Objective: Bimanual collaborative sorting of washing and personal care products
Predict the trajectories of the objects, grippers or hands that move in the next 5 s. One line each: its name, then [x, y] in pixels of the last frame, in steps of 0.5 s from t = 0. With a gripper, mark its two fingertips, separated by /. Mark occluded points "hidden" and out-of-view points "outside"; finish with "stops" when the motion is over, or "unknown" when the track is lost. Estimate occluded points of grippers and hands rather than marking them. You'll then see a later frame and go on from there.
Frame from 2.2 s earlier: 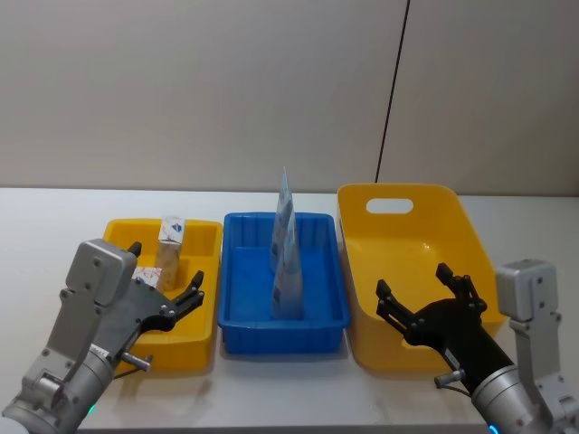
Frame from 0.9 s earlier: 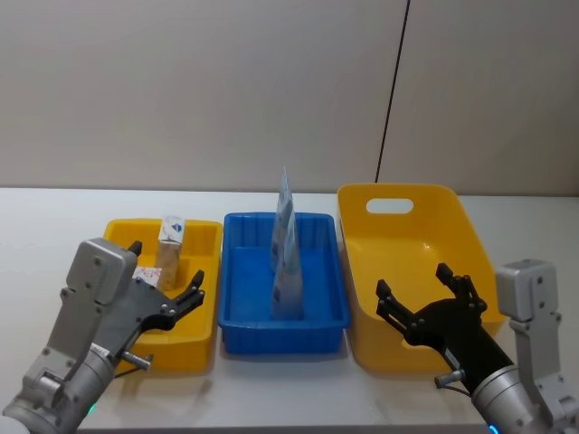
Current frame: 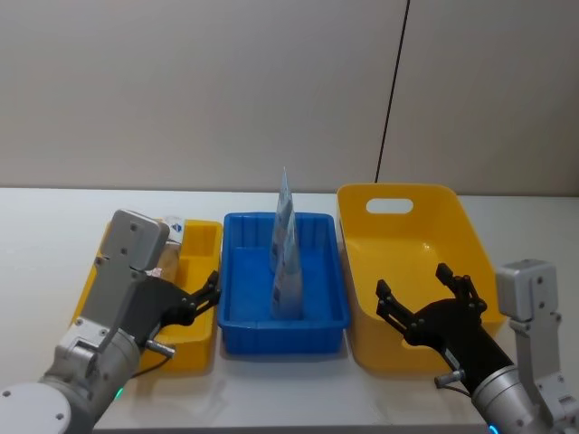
pink floral soap box: [147, 301] [147, 301] [147, 301] [147, 301] [147, 301] [147, 301] [146, 301] [146, 299] [147, 291] [157, 266] [167, 240]
robot's left gripper: [153, 252]/[212, 277] [145, 282]/[205, 303] [137, 289]/[195, 308] [125, 283]/[182, 300] [120, 285]/[175, 301] [117, 287]/[171, 303] [116, 290]/[165, 303] [131, 292]/[155, 299] [134, 284]/[155, 291] [136, 243]/[157, 254] [151, 214]/[170, 229]

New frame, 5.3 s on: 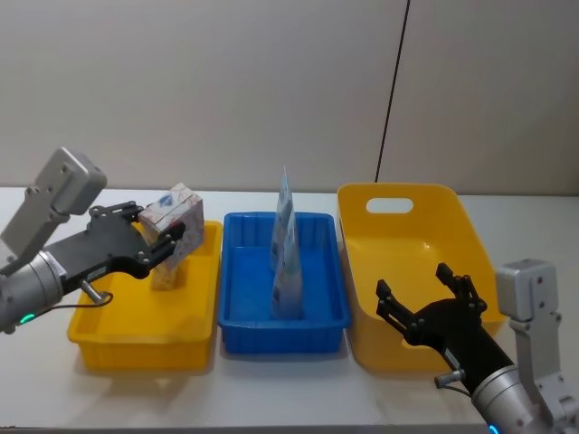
pink floral soap box: [173, 225] [198, 238] [223, 260] [252, 299] [270, 330] [270, 333] [270, 337] stops
robot's left gripper: [163, 209]/[180, 227] [187, 215]/[201, 238] [216, 238]/[224, 264] [246, 272]/[247, 300] [268, 301]/[264, 328] [270, 307]/[265, 333] stops
robot's right gripper: [379, 283]/[438, 265] [379, 283]/[438, 265] [379, 283]/[438, 265] [379, 283]/[438, 265] [379, 283]/[438, 265] [379, 283]/[437, 265] [374, 288]/[427, 263] [380, 309]/[423, 272] [399, 328]/[430, 283] [399, 338]/[423, 287] [390, 360]/[409, 303]

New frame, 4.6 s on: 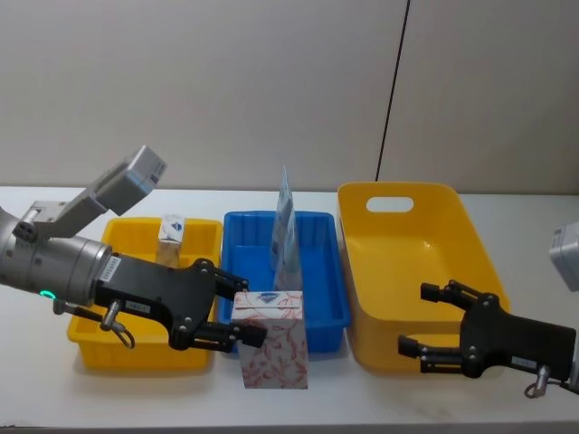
pink floral soap box: [271, 340] [271, 340] [271, 340] [271, 340] [271, 340] [271, 340] [271, 340] [271, 340] [268, 344] [266, 346] [292, 345]
robot's left gripper: [270, 309]/[265, 335] [270, 309]/[265, 335] [270, 309]/[265, 335] [270, 309]/[265, 335] [270, 309]/[265, 335] [270, 309]/[265, 335] [270, 309]/[265, 335] [270, 309]/[265, 335] [270, 310]/[264, 336] [273, 303]/[265, 343] [273, 292]/[261, 355]
robot's right gripper: [398, 342]/[420, 290] [388, 363]/[406, 304] [374, 369]/[388, 308] [352, 365]/[363, 303] [332, 369]/[341, 307] [314, 373]/[324, 311] [295, 375]/[306, 313] [274, 384]/[283, 327] [263, 376]/[268, 347] [260, 375]/[265, 349] [278, 377]/[282, 352]

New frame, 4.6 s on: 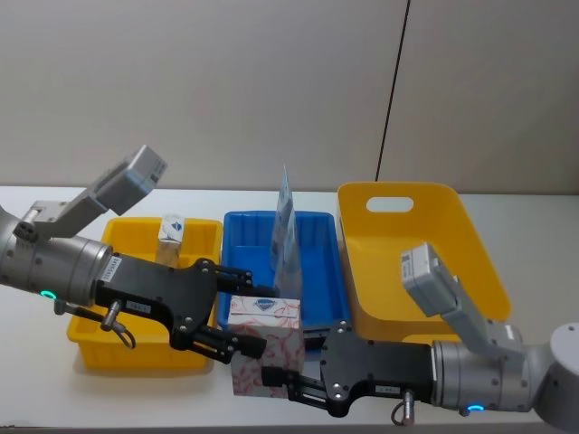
pink floral soap box: [266, 346] [298, 345] [330, 344] [372, 316] [403, 284] [416, 254] [411, 226] [398, 201] [379, 214] [366, 250] [366, 250]
robot's right gripper: [262, 374]/[266, 349] [285, 375]/[289, 351] [327, 366]/[332, 343] [369, 339]/[377, 319] [396, 303]/[407, 287] [406, 269]/[421, 258] [403, 240]/[420, 233] [383, 212]/[400, 208] [369, 198]/[393, 195] [358, 189]/[406, 183] [354, 191]/[406, 183]

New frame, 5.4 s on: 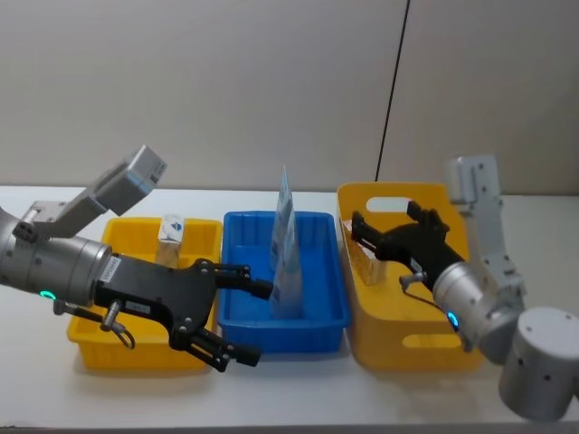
light blue refill pouch: [288, 273] [288, 273] [288, 273] [288, 273] [288, 273] [288, 273] [288, 273] [288, 273] [290, 271] [292, 266] [291, 246]
robot's right gripper: [354, 216]/[408, 204] [341, 245]/[396, 228] [319, 259]/[374, 239] [297, 259]/[352, 240] [278, 256]/[332, 238] [270, 246]/[324, 231] [266, 239]/[319, 224] [276, 233]/[309, 224] [290, 231]/[298, 229] [296, 229]/[298, 229] [298, 208]/[299, 207]

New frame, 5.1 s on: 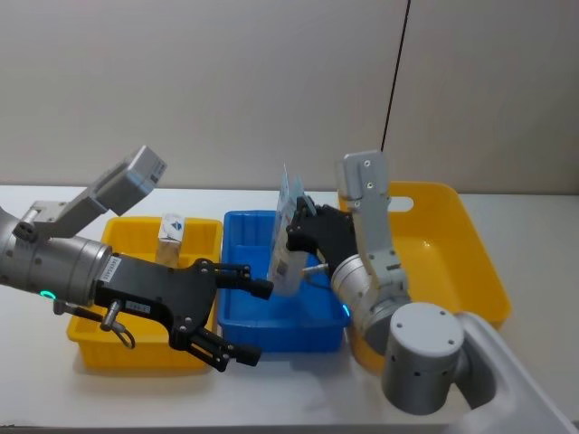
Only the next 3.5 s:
light blue refill pouch: [291, 242] [322, 203] [374, 193] [407, 203] [413, 229] [417, 246] [420, 263] [423, 279]
robot's right gripper: [299, 198]/[301, 198] [337, 157]/[339, 156] [399, 151]/[401, 151] [429, 165]/[431, 165] [428, 189]/[430, 189] [417, 198]/[435, 195] [396, 183]/[443, 178] [369, 199]/[427, 187]

